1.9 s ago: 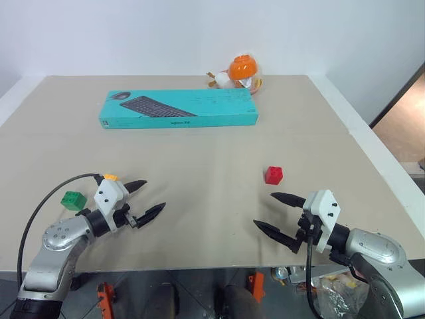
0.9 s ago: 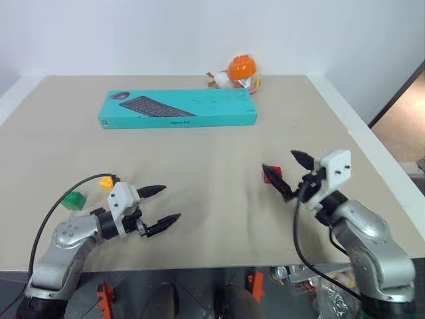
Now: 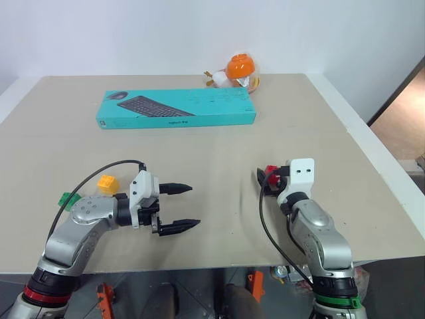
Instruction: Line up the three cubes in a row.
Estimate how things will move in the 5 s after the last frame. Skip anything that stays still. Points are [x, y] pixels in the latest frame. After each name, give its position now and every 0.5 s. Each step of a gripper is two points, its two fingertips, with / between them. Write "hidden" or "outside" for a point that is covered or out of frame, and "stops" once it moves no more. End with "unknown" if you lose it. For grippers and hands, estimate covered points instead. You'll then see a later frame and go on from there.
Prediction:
red cube block: [272, 174] [245, 167] [218, 177] [209, 183] [211, 188] [211, 190] stops
green cube block: [70, 202] [68, 204] [65, 205] [64, 205] [64, 206] [61, 207] [60, 207] [60, 207] [58, 208] stops
yellow cube block: [108, 185] [105, 186] [103, 187] [102, 187] [101, 187] [98, 188] [97, 188] [97, 188] [95, 189] stops
left gripper: [193, 188]/[201, 221] [187, 188]/[199, 218] [180, 188]/[194, 215] [167, 188]/[185, 213] [168, 185]/[186, 210] [153, 178]/[176, 199] [64, 181]/[101, 184] [27, 195]/[63, 193] [29, 198]/[62, 196] [43, 201]/[72, 200] [48, 211]/[70, 207]
right gripper: [282, 167]/[258, 167] [248, 161]/[233, 169] [217, 169]/[211, 186] [208, 175]/[203, 191] [205, 178]/[204, 195] [200, 160]/[200, 186] [184, 152]/[183, 186] [178, 149]/[176, 184] [179, 156]/[179, 191] [182, 162]/[184, 198] [184, 165]/[186, 201]

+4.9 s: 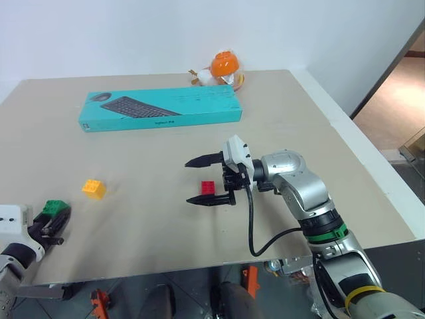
green cube block: [56, 209] [55, 210] [50, 147] [118, 168] [175, 188] stops
left gripper: [48, 211]/[70, 207] [46, 211]/[69, 208] [42, 146]/[68, 148] [115, 164]/[130, 173] [175, 181]/[181, 196] [179, 184]/[184, 199] [180, 181]/[184, 197] [168, 164]/[171, 189] [114, 144]/[135, 162] [67, 171]/[99, 172] [85, 181]/[112, 183]
right gripper: [185, 165]/[186, 201] [184, 165]/[185, 201] [189, 165]/[191, 202] [202, 164]/[201, 198] [213, 163]/[209, 196] [216, 165]/[212, 199] [216, 165]/[212, 199] [214, 163]/[210, 197] [212, 161]/[209, 194] [206, 162]/[206, 195] [209, 163]/[209, 197]

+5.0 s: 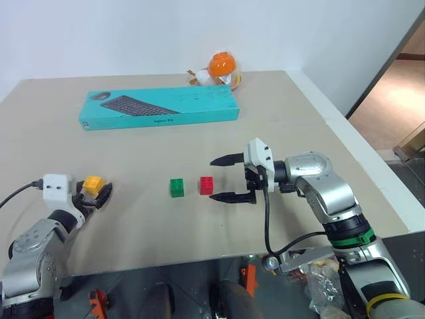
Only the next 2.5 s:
yellow cube block: [94, 185] [112, 185] [129, 184] [137, 185] [141, 186] [142, 187]
left gripper: [85, 181]/[112, 183] [103, 182]/[126, 182] [121, 183]/[140, 182] [128, 184]/[146, 183] [130, 184]/[153, 185] [123, 179]/[151, 184]
right gripper: [209, 163]/[209, 197] [211, 162]/[209, 195] [212, 161]/[210, 194] [214, 162]/[212, 194] [217, 161]/[215, 193] [218, 160]/[215, 192]

